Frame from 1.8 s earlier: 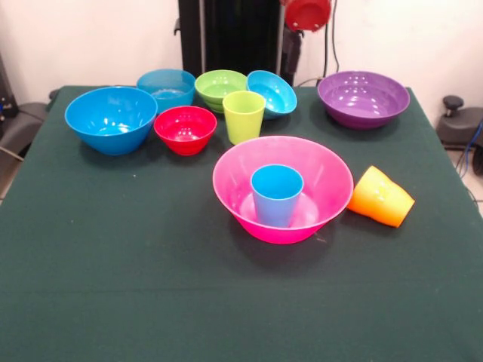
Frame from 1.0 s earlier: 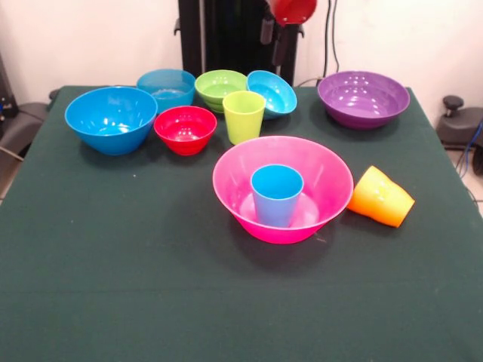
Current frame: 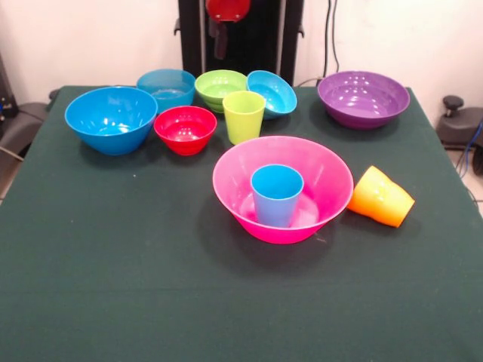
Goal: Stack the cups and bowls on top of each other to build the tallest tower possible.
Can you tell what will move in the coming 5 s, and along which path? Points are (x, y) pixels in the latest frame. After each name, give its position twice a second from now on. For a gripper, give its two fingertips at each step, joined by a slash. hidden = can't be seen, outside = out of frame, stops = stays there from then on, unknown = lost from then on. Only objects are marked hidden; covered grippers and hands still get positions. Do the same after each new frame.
gripper: (217, 56)/(212, 39) (205, 64)/(199, 48) (215, 87)/(207, 72) (214, 117)/(206, 102) (191, 112)/(182, 97) (135, 62)/(123, 49) (167, 64)/(151, 52) (212, 101)/(193, 92) (196, 121)/(180, 111) (178, 121)/(164, 110) (177, 125)/(162, 115)

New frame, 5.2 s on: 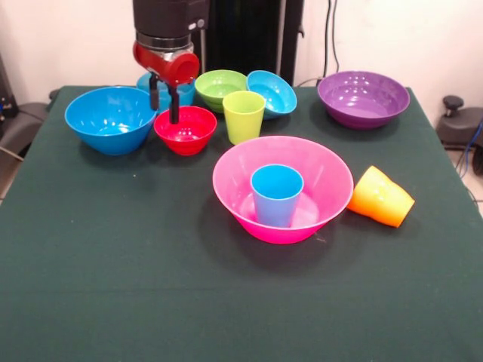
large blue bowl: (111, 120) (111, 120) (111, 120) (111, 120) (108, 119) (83, 114) (80, 113) stops
gripper: (174, 123)/(160, 113) (128, 110)/(118, 100) (96, 96)/(85, 86) (154, 122)/(140, 113) (178, 135)/(163, 127) (145, 128)/(133, 119) (124, 121)/(113, 112) (115, 115)/(104, 106) (127, 120)/(116, 111) (135, 123)/(124, 114) (126, 120)/(116, 111)

